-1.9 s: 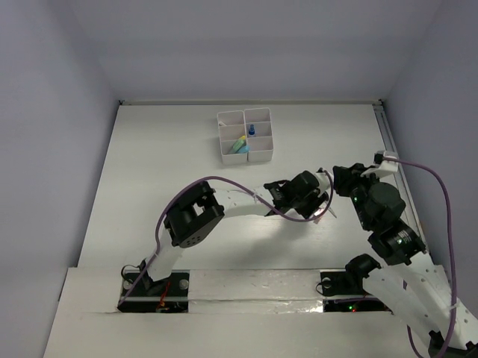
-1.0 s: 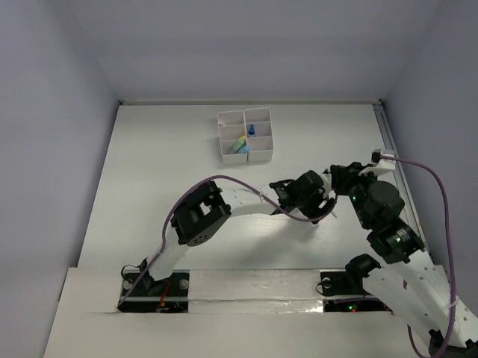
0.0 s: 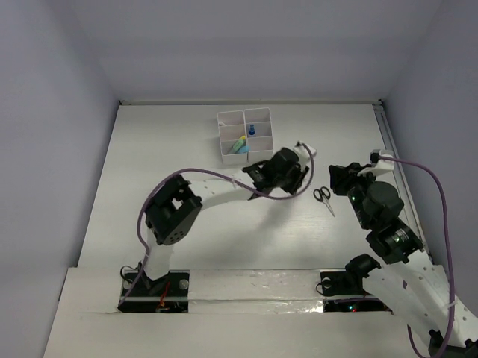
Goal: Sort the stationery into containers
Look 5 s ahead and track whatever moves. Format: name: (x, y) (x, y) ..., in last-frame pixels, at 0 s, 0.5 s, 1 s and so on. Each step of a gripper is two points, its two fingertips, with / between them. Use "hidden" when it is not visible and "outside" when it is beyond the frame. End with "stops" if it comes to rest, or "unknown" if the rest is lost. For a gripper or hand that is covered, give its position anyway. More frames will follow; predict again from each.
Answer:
black-handled scissors: (324, 199) (324, 199) (324, 199) (324, 199) (324, 199) (324, 199) (324, 199) (324, 199) (321, 197) (314, 192) (306, 186)
robot's left gripper: (296, 180)/(301, 184) (268, 126)/(273, 128) (261, 146)/(266, 148) (262, 145)/(267, 147) (255, 144)/(262, 147) (249, 139)/(265, 145) (237, 119)/(262, 128) (176, 152)/(207, 162) (164, 157)/(195, 165) (165, 157)/(197, 165) (170, 156)/(201, 164)
robot's right gripper: (330, 164)/(334, 165) (327, 163)/(330, 164) (323, 165)/(327, 165) (321, 165)/(325, 165) (320, 166)/(324, 166) (319, 166)/(323, 166) (310, 174)/(312, 174) (321, 175)/(333, 180) (330, 182)/(336, 184) (325, 190)/(328, 191) (319, 183)/(319, 183)

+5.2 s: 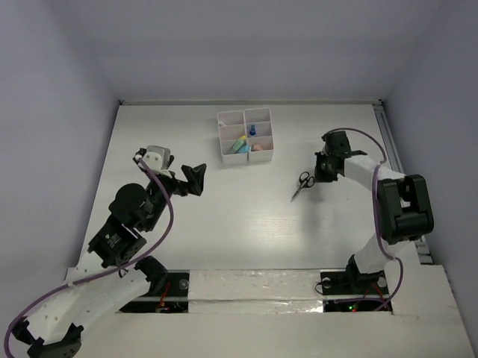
black-handled scissors: (303, 184) (296, 163) (289, 142) (271, 134) (255, 126) (240, 118) (238, 116) (237, 115) (238, 118) (239, 123) (241, 126)
robot's left gripper: (175, 156)/(206, 164) (177, 154)/(207, 159) (168, 152)/(200, 153) (161, 149)/(191, 147) (150, 152)/(181, 149) (154, 153)/(184, 151) (150, 151)/(180, 148) (151, 151)/(180, 148) stops
robot's right gripper: (314, 180)/(314, 180) (306, 143)/(306, 143) (298, 135)/(298, 135) (278, 127)/(278, 127) (256, 109)/(256, 109) (246, 110)/(246, 110) (246, 106)/(246, 106) (244, 107)/(244, 107) (244, 109)/(244, 109) (245, 114)/(245, 114) (248, 119)/(248, 119)

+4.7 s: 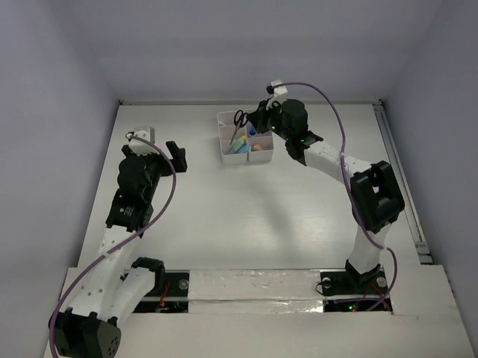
black-handled scissors: (239, 125) (242, 126) (245, 128) stops
robot's left gripper: (154, 150)/(182, 148) (156, 151)/(184, 149) (158, 151)/(186, 150) (158, 151)/(186, 150) (158, 151)/(186, 150) (159, 152)/(187, 150) (161, 152)/(188, 151) (161, 152)/(189, 152) (161, 153)/(189, 152) (162, 153)/(189, 152) (169, 153)/(188, 152)
robot's right gripper: (247, 116)/(247, 116) (250, 118)/(250, 118) (254, 119)/(254, 119) (253, 120)/(253, 120) (255, 120)/(255, 120) (256, 120)/(256, 120) (258, 120)/(258, 120) (260, 119)/(260, 119) (260, 119)/(260, 119) (259, 120)/(259, 120) (256, 120)/(256, 120)

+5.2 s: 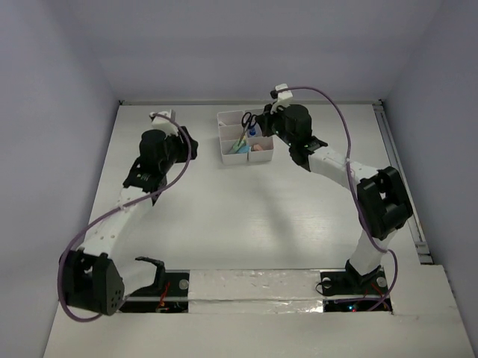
black-handled scissors: (247, 126) (248, 129) (248, 131) (248, 133) (248, 136) (249, 138) (249, 141) (249, 143) (250, 146) (250, 148) (250, 151)
robot's left gripper: (184, 144)/(196, 143) (230, 132)/(237, 133) (231, 134)/(241, 136) (235, 129)/(243, 131) (239, 132)/(246, 134) (241, 136)/(247, 137) (240, 136)/(247, 137) (243, 134)/(247, 136) (241, 134)/(246, 135) (241, 134)/(245, 135) (240, 132)/(243, 132)
robot's right gripper: (256, 117)/(256, 117) (270, 113)/(270, 113) (278, 104)/(278, 104) (276, 104)/(276, 104) (284, 109)/(284, 109) stops

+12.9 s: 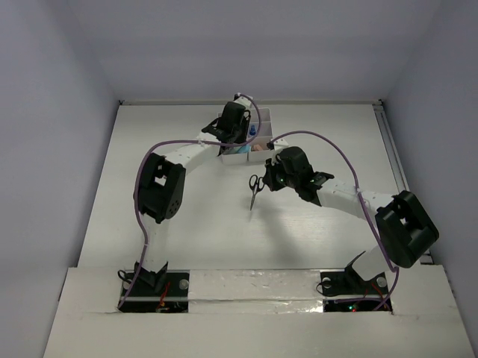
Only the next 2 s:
robot's left gripper: (238, 133)/(243, 134) (237, 131)/(242, 134) (239, 130)/(242, 132) (238, 130)/(240, 131) (236, 119)/(238, 119)

